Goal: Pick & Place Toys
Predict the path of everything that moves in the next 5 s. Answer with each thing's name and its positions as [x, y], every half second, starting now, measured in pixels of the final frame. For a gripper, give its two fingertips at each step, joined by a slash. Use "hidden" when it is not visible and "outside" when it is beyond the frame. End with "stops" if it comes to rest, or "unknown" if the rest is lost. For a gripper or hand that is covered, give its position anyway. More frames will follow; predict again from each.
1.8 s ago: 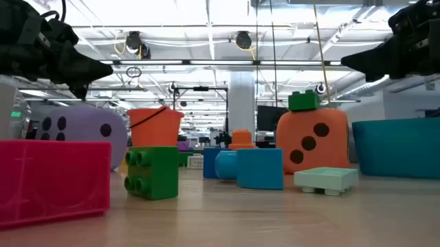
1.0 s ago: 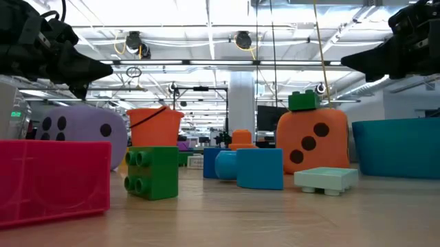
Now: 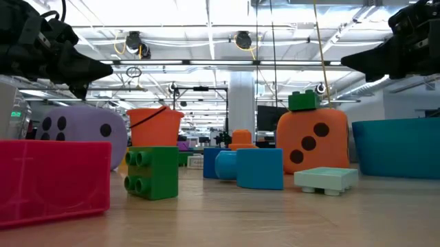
robot's left gripper: [114, 70]/[113, 68] [114, 70]/[113, 68] [114, 70]/[113, 68] [114, 66]/[113, 63] [113, 27]/[112, 25] [136, 27]/[135, 25] [176, 41]/[176, 39] [189, 48]/[189, 47] [213, 56]/[213, 55] [225, 54]/[227, 51] [230, 47]/[233, 35]
robot's right gripper: [344, 69]/[344, 69] [344, 69]/[344, 69] [344, 55]/[343, 55] [340, 46]/[340, 46] [337, 35]/[337, 35] [295, 9]/[295, 9] [258, 62]/[258, 62] [260, 28]/[259, 32] [297, 34]/[281, 56] [309, 71]/[288, 81] [314, 100]/[292, 105]

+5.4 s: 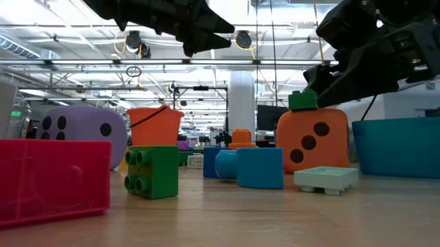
small green toy brick: [304, 101] [304, 101] [302, 100] [297, 101] [288, 84] [282, 66] [287, 73] [291, 101] hidden hidden hidden
robot's left gripper: [232, 42]/[235, 28] [233, 40]/[236, 26] [233, 41]/[235, 26] [232, 43]/[235, 29] [231, 45]/[234, 30] [226, 49]/[228, 35] [219, 66]/[220, 58] [214, 75]/[214, 66] [213, 77]/[214, 67] [210, 80]/[211, 71] [217, 59]/[220, 45]
robot's right gripper: [313, 101]/[294, 106] [310, 98]/[293, 104] [307, 95]/[290, 101] [296, 109]/[281, 113] [287, 99]/[276, 104] [275, 62]/[273, 67] [288, 76]/[293, 77] [285, 118]/[290, 117] [287, 127]/[293, 126] [283, 103]/[290, 105] [293, 47]/[289, 63]

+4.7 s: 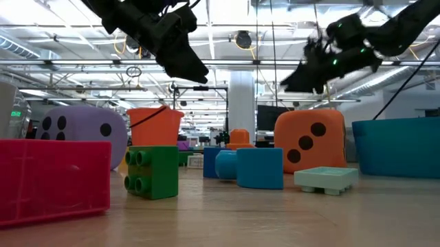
robot's left gripper: [208, 79]/[209, 70] [234, 51]/[237, 33] [262, 53]/[269, 38] [260, 52]/[267, 39] [257, 62]/[265, 48] [262, 59]/[265, 41] [263, 23]/outside outside outside outside [195, 17]/outside
robot's right gripper: [283, 73]/[286, 81] [294, 51]/[288, 68] [311, 39]/[299, 55] [320, 63]/[308, 78] [320, 64]/[308, 79] [320, 64]/[308, 79] [320, 64]/[308, 79] [320, 64]/[308, 79] [320, 64]/[308, 79] [320, 62]/[308, 77] [313, 61]/[306, 79]

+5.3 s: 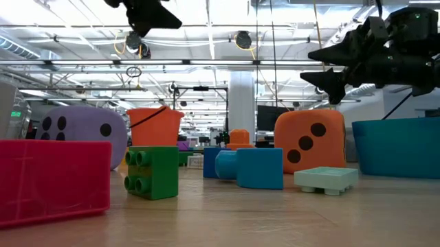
robot's left gripper: [182, 23]/outside [164, 9]/outside outside outside [197, 71]/[203, 69] [154, 127]/[165, 127] [146, 144]/[159, 145] [138, 148]/[151, 149] [130, 149]/[144, 151] [126, 154]/[139, 157] [125, 159]/[137, 162]
robot's right gripper: [312, 64]/[305, 82] [317, 20]/[303, 47] outside [270, 50]/[265, 58] [284, 45]/[280, 49] [284, 57]/[283, 64] [283, 51]/[282, 60] [284, 52]/[283, 61] stops

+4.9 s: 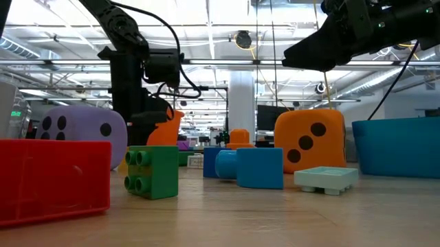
yellow toy block: [129, 162] [130, 162] [141, 136] [167, 71] [207, 65] [244, 56] [249, 47] [251, 41] [251, 36] [251, 37] [259, 47]
robot's left gripper: [125, 159]/[137, 162] [128, 158]/[137, 161] [134, 141]/[140, 142] [175, 77]/[178, 71] [215, 71]/[218, 62] [251, 60]/[254, 51] [255, 52]/[258, 45] [259, 47]/[262, 39] [259, 34]/[262, 26] [257, 36]/[261, 25] [250, 24]/[255, 8]
robot's right gripper: [284, 55]/[283, 63] [284, 55]/[283, 63] [283, 51]/[282, 59] [279, 6]/[274, 20] [264, 16]/[259, 33] [247, 23]/[244, 40] [251, 22]/[247, 40] [250, 24]/[248, 35] [250, 21]/[248, 29] [250, 24]/[248, 31] [254, 24]/[253, 30]

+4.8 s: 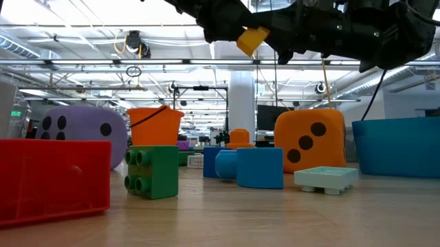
yellow toy block: [252, 38] [269, 59] [286, 92] hidden hidden hidden hidden hidden hidden hidden hidden
robot's left gripper: [255, 36]/[260, 22] [235, 29]/[238, 15] [220, 65]/[224, 58] [222, 77]/[226, 67] [227, 71]/[230, 60] [223, 76]/[225, 69] [211, 105]/[214, 96] [209, 102]/[214, 97] [209, 92]/[216, 91] [209, 93]/[215, 93] [200, 95]/[213, 92]
robot's right gripper: [251, 23]/[250, 29] [262, 38]/[262, 43] [281, 84]/[283, 85] [281, 115]/[283, 115] [280, 128]/[282, 128] [277, 118]/[282, 118] [266, 64]/[265, 71] [264, 16]/[264, 22] [258, 41]/[258, 46] [256, 46]/[257, 49] [256, 48]/[256, 49]

